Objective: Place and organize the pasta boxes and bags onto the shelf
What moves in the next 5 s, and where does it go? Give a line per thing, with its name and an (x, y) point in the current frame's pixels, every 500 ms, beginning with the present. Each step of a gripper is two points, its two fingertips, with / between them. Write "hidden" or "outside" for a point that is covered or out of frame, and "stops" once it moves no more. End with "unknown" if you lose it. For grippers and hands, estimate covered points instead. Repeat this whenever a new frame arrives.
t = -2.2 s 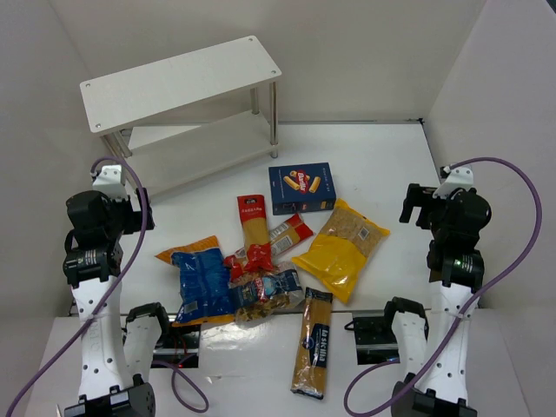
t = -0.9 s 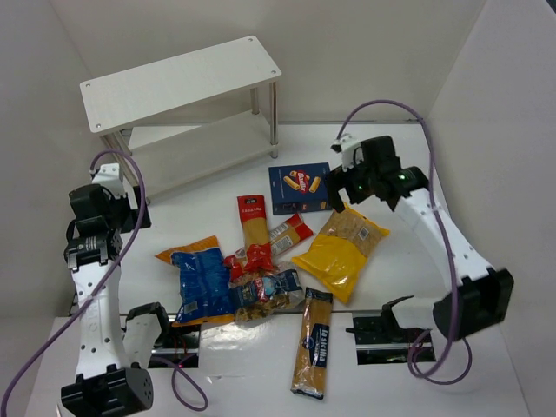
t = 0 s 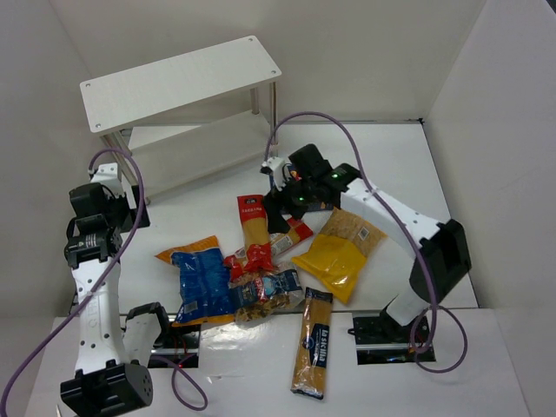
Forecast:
red spaghetti bag: (255, 233) (255, 233) (255, 233) (253, 233) (244, 234) (246, 237) (265, 237) stops
robot's right gripper: (270, 230)/(285, 211) (251, 236)/(273, 223) (249, 242)/(272, 232) (244, 246)/(265, 236) (237, 245)/(243, 241) (257, 225)/(262, 222) (260, 212)/(260, 212) (266, 236)/(280, 212) (262, 237)/(272, 213) (260, 248)/(266, 225) (257, 238)/(259, 231)

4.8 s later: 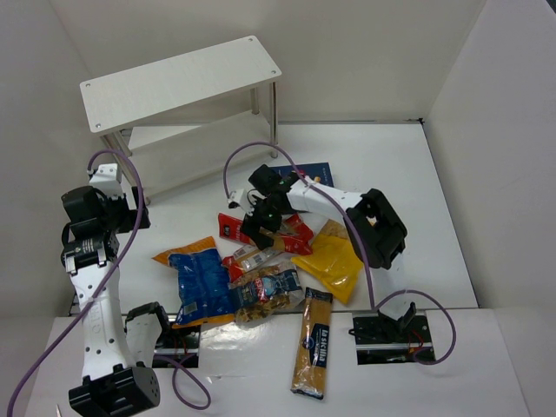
red spaghetti bag: (265, 237) (259, 230) (253, 202) (260, 168) (257, 174) (253, 164) (252, 163) (250, 161) (245, 154) (241, 144) (242, 145)
robot's left gripper: (112, 213)/(146, 210) (113, 213)/(147, 210) (113, 212)/(147, 209) (112, 212)/(146, 209) (126, 209)/(158, 211) (128, 208)/(161, 213) (114, 211)/(148, 210) stops
robot's right gripper: (260, 249)/(266, 228) (255, 238)/(257, 231) (247, 211)/(250, 205) (253, 173)/(258, 168) (249, 180)/(253, 175) (248, 170)/(254, 164) (247, 167)/(253, 162) (247, 167)/(253, 162) (240, 159)/(246, 153) (236, 143)/(242, 138) (238, 149)/(244, 144)

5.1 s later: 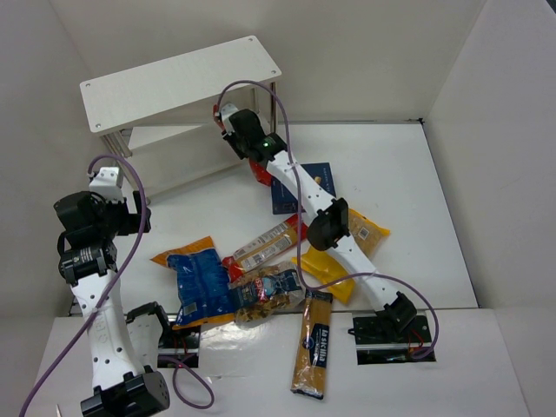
red spaghetti bag: (242, 145) (243, 148) (244, 147) (245, 142) (247, 139) (252, 139) (254, 139) (250, 142) stops
robot's right gripper: (239, 148)/(245, 143) (242, 153)/(247, 147) (244, 149)/(248, 143) (244, 141)/(248, 136) (246, 137)/(250, 131) (246, 137)/(255, 126) (243, 140)/(256, 126) (233, 138)/(248, 122) (224, 167)/(237, 146) (255, 191)/(269, 170) (362, 206)/(391, 199)

